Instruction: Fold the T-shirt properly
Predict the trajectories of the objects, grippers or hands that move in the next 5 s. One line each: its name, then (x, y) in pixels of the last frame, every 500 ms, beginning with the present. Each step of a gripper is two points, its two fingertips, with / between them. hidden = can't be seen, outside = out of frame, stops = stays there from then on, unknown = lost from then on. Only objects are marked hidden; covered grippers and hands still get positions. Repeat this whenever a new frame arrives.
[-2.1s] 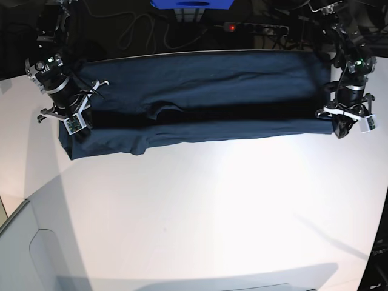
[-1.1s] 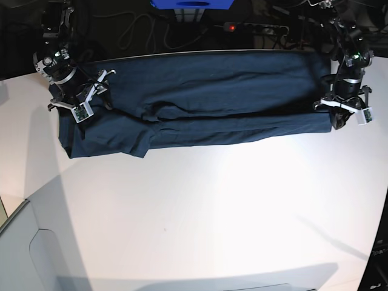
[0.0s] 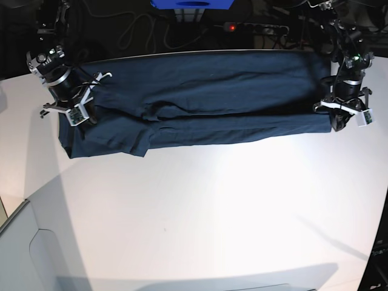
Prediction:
robot's left gripper: (345, 129)/(344, 129) (345, 129)/(344, 129) (345, 128)/(344, 128) (345, 128)/(344, 128) (344, 124)/(343, 125) (341, 119)/(340, 119) (341, 118)/(340, 118) (341, 111)/(332, 115) (355, 125)/(345, 129) (334, 118)/(325, 121) (334, 91)/(324, 93)
robot's right gripper: (88, 128)/(87, 128) (94, 122)/(83, 127) (102, 123)/(90, 129) (90, 128)/(90, 129) (89, 117)/(89, 118) (91, 115)/(90, 115) (90, 113)/(89, 113) (88, 112)/(87, 113) (79, 123)/(67, 129) (82, 126)/(70, 132) (80, 132)/(68, 138)

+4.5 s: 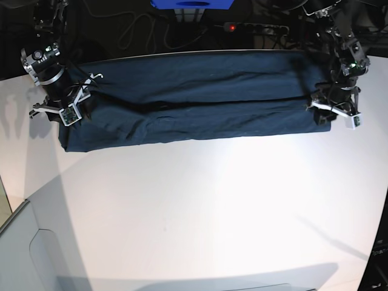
robot's left gripper: (336, 121)/(327, 124) (334, 91)/(324, 94) (350, 118)/(341, 122) (335, 108)/(326, 111) (336, 84)/(326, 87) (332, 96)/(323, 99) (331, 111)/(322, 115) (331, 130)/(322, 134) (328, 142)/(319, 145) (354, 143)/(344, 148) (354, 138)/(344, 142)
robot's right gripper: (82, 126)/(70, 132) (80, 131)/(68, 136) (84, 133)/(72, 138) (83, 132)/(71, 137) (83, 132)/(71, 137) (97, 129)/(78, 139) (93, 134)/(75, 142) (97, 136)/(78, 144) (115, 135)/(98, 148) (129, 140)/(114, 153) (135, 134)/(127, 141)

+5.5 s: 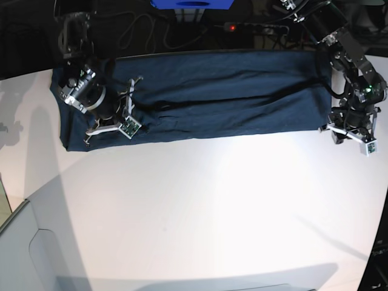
robot's right gripper: (132, 134)/(131, 134) (129, 96)/(129, 96) (127, 86)/(126, 87) (112, 105)/(98, 117) (105, 134)/(91, 144) (121, 121)/(109, 133) (101, 105)/(91, 119) (126, 122)/(114, 136) (127, 124)/(124, 127) (110, 117)/(110, 117) (93, 101)/(88, 105)

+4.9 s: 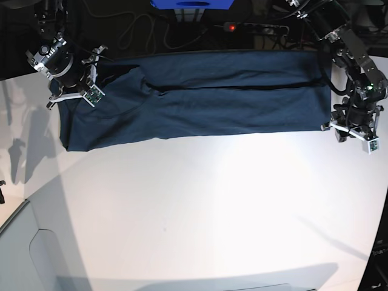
dark blue T-shirt: (192, 95) (192, 95) (192, 95) (192, 95) (191, 93) (190, 92) (190, 92) (190, 92) (196, 101) (200, 104) (201, 104)
robot's left gripper: (356, 136)/(346, 140) (356, 136)/(346, 139) (365, 132)/(355, 136) (361, 130)/(351, 134) (359, 126)/(349, 130) (357, 127)/(347, 132) (354, 123)/(345, 128) (357, 117)/(347, 121) (349, 98)/(336, 104) (342, 81)/(330, 88) (340, 83)/(333, 87)
robot's right gripper: (92, 102)/(91, 103) (85, 105)/(64, 121) (70, 129)/(54, 136) (123, 140)/(110, 150) (106, 129)/(93, 136) (84, 107)/(71, 115) (78, 91)/(65, 99) (84, 104)/(71, 111) (93, 128)/(81, 132) (101, 130)/(89, 135) (101, 130)/(89, 135)

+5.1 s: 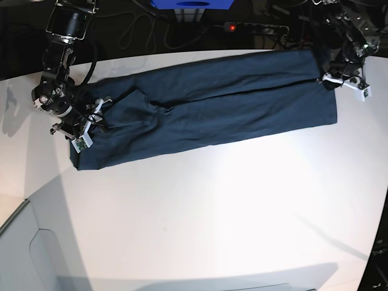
dark blue T-shirt: (201, 104) (195, 107) (182, 112) (167, 113) (162, 113) stops
robot's left gripper: (338, 85)/(334, 87) (344, 104)/(342, 105) (271, 127)/(269, 127) (211, 132)/(209, 132) (184, 133)/(182, 132) (188, 134)/(171, 130) (244, 128)/(225, 125) (241, 108)/(224, 105) (179, 91)/(162, 81) (234, 97)/(217, 91) (184, 100)/(168, 91)

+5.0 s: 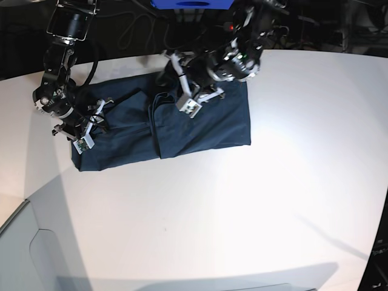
dark blue T-shirt: (161, 112) (160, 112) (157, 112) (158, 113) (158, 114) (164, 114) (178, 112) (191, 110) (198, 109) (200, 108) (202, 108)
robot's left gripper: (184, 100)/(168, 91) (160, 114)/(146, 103) (266, 128)/(248, 126) (279, 121)/(263, 121) (272, 124)/(256, 124) (271, 124)/(255, 125) (270, 125)/(254, 126) (272, 125)/(256, 126) (273, 126)/(257, 126) (284, 126)/(268, 128) (356, 93)/(342, 100)
robot's right gripper: (103, 131)/(90, 136) (97, 132)/(84, 137) (83, 137)/(58, 146) (79, 134)/(55, 139) (84, 133)/(62, 137) (82, 136)/(80, 136) (89, 149)/(86, 150) (183, 133)/(181, 135) (225, 117)/(224, 119) (226, 113)/(222, 122) (198, 122)/(183, 140)

